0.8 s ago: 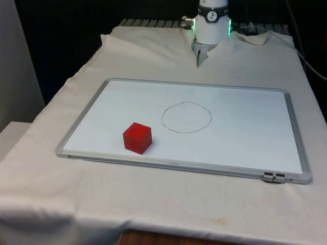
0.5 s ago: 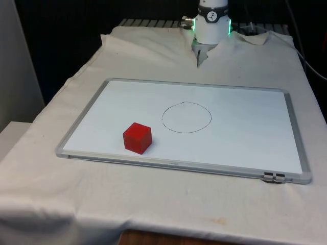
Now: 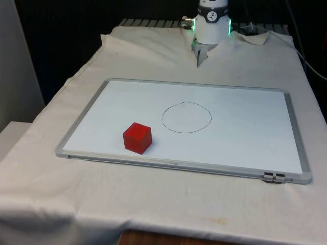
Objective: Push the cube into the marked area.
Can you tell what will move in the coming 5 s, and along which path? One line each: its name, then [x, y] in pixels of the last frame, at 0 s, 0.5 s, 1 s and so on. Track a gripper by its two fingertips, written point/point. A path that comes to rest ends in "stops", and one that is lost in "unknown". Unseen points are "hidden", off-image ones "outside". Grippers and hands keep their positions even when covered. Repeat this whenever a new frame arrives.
black robot gripper: outside [211, 9]/[215, 9] [205, 32]/[209, 32] [194, 55]/[198, 55] [182, 69]/[186, 69] [169, 85]/[173, 85] [156, 100]/[160, 101] [144, 115]/[147, 115] [134, 125]/[137, 126] [127, 134]/[131, 135] [124, 139]/[127, 141]

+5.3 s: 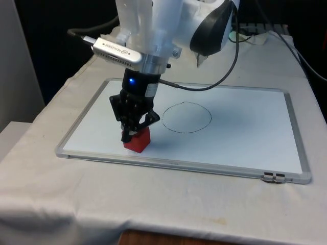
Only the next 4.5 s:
red cube: [136, 137] [138, 135] [142, 131] [152, 126] [163, 121] [175, 115] [185, 114] [193, 113] stops
black robot gripper: [123, 140]/[126, 142] [122, 140]/[125, 142] [126, 133]/[129, 135] [135, 127]/[139, 129] [146, 121]/[149, 123] [157, 115]/[160, 117] [168, 111]/[171, 113] [175, 104]/[179, 105] [174, 86]/[177, 87] [172, 75]/[175, 76]

